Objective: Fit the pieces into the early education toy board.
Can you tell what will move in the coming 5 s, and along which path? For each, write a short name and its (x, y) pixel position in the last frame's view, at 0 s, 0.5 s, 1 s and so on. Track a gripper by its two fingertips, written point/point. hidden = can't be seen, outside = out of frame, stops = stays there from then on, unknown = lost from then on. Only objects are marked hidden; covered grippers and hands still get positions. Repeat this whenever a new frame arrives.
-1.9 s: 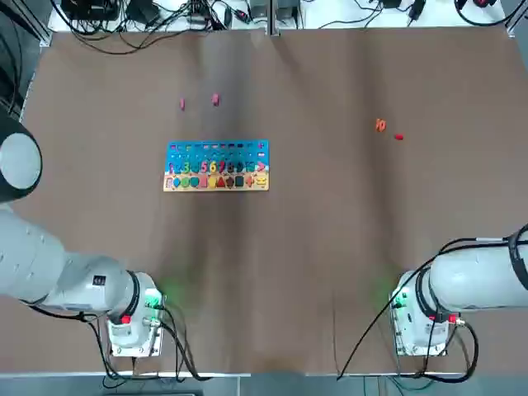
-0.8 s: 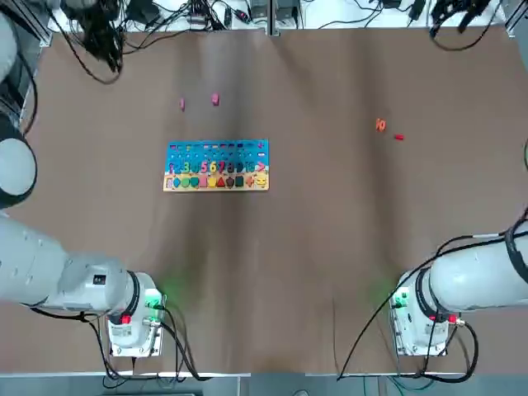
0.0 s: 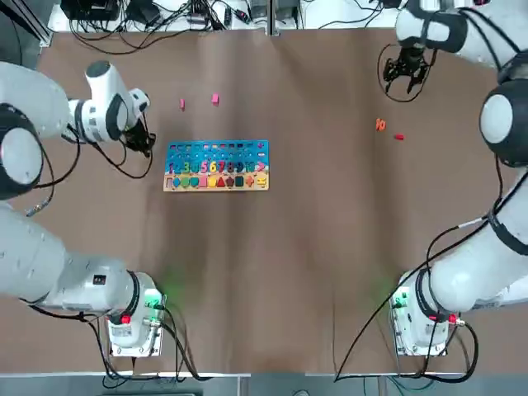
blue and wood puzzle board: (216, 166) (216, 166) (216, 166) (228, 163) (243, 162) (257, 162) (271, 162) (282, 162) (288, 160) (293, 157) (297, 156)
left gripper: (148, 157)/(152, 154) (154, 171)/(158, 167) (163, 171)/(167, 167) (174, 167)/(177, 164) (191, 163)/(194, 160) (204, 165)/(207, 161) (218, 166)/(221, 163) (228, 168)/(231, 164) (234, 164)/(237, 161) (239, 160)/(243, 157) (238, 140)/(243, 138)
right gripper: (386, 92)/(408, 92) (372, 102)/(392, 108) (374, 119)/(389, 124) (374, 128)/(389, 132) stops

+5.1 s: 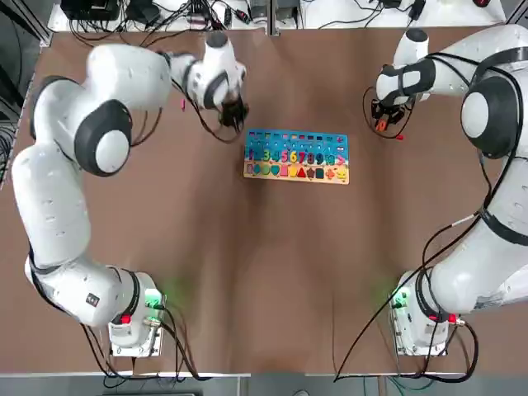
orange number 10 piece: (380, 125) (380, 123) (373, 125) (357, 134) (342, 143) (334, 149) (332, 154) (331, 157) stops
left gripper: (236, 131)/(242, 130) (213, 108)/(226, 107) (200, 95)/(216, 94) (201, 96)/(216, 95) (206, 100)/(219, 98) (209, 101)/(220, 100) (210, 101)/(219, 100) (211, 101)/(219, 100) (211, 101)/(219, 100) (209, 97)/(217, 96) (207, 93)/(214, 92)
right gripper: (375, 125)/(386, 129) (375, 124)/(385, 127) (368, 126)/(378, 129) (352, 134)/(362, 137) (337, 143)/(347, 146) (329, 149)/(339, 152) (327, 154)/(337, 157) (326, 156)/(336, 159) stops

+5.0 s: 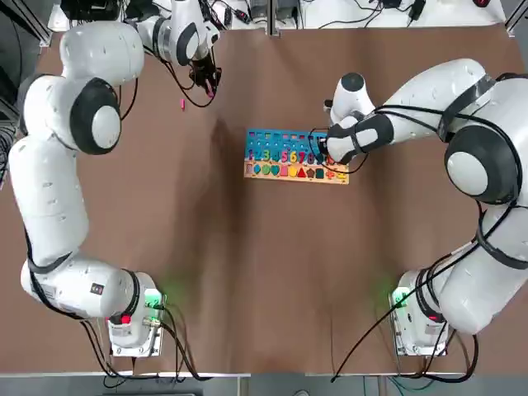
pink rectangle piece: (210, 91) (223, 111) (245, 137) (250, 153) (252, 162) (251, 165) stops
left gripper: (207, 93)/(214, 92) (219, 112)/(227, 111) (242, 139)/(249, 137) (247, 153)/(254, 152) (249, 163)/(256, 162) (248, 165)/(255, 165) stops

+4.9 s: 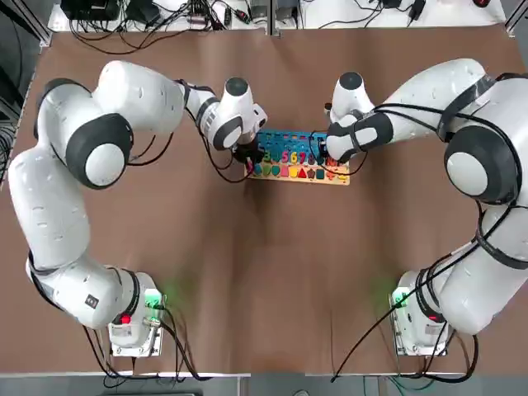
right gripper: (324, 158)/(337, 161) (325, 156)/(339, 159) (333, 145)/(350, 149) (364, 121)/(386, 128) (383, 120)/(402, 127) (389, 128)/(406, 132) (390, 131)/(406, 135) (392, 134)/(406, 138) stops

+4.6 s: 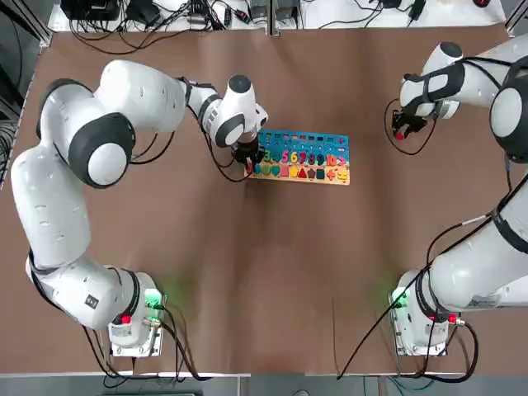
red minus sign piece: (398, 137) (398, 137) (398, 137) (398, 137) (398, 137) (398, 137) (398, 137) (398, 138) (387, 134) (373, 137) (359, 141)
left gripper: (246, 166)/(253, 165) (246, 165)/(254, 165) (247, 165)/(254, 164) (246, 165)/(254, 165) (245, 166)/(253, 165) (245, 166)/(253, 165) (246, 159)/(257, 158) (232, 128)/(243, 126) (191, 105)/(203, 103) (181, 103)/(192, 101) (179, 106)/(188, 104)
right gripper: (394, 134)/(405, 138) (394, 136)/(405, 139) (394, 137)/(404, 140) (394, 137)/(404, 140) (394, 137)/(404, 140) (394, 137)/(404, 140) (394, 137)/(404, 140) (394, 138)/(404, 141) (383, 134)/(393, 137) (369, 137)/(378, 140) (355, 141)/(364, 144)

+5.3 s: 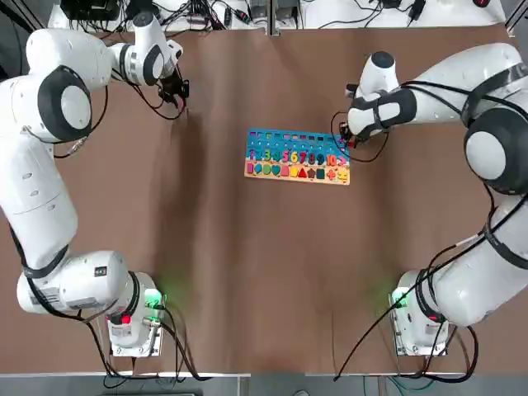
pink number 1 piece: (182, 104) (182, 104) (182, 104) (181, 100) (201, 110) (227, 123) (240, 135) (248, 146) (252, 151) stops
left gripper: (177, 107)/(186, 106) (179, 107)/(185, 106) (179, 107)/(185, 106) (178, 103)/(184, 101) (199, 112)/(205, 111) (226, 126)/(231, 124) (238, 137)/(243, 135) (246, 147)/(252, 145) (249, 152)/(255, 150) stops

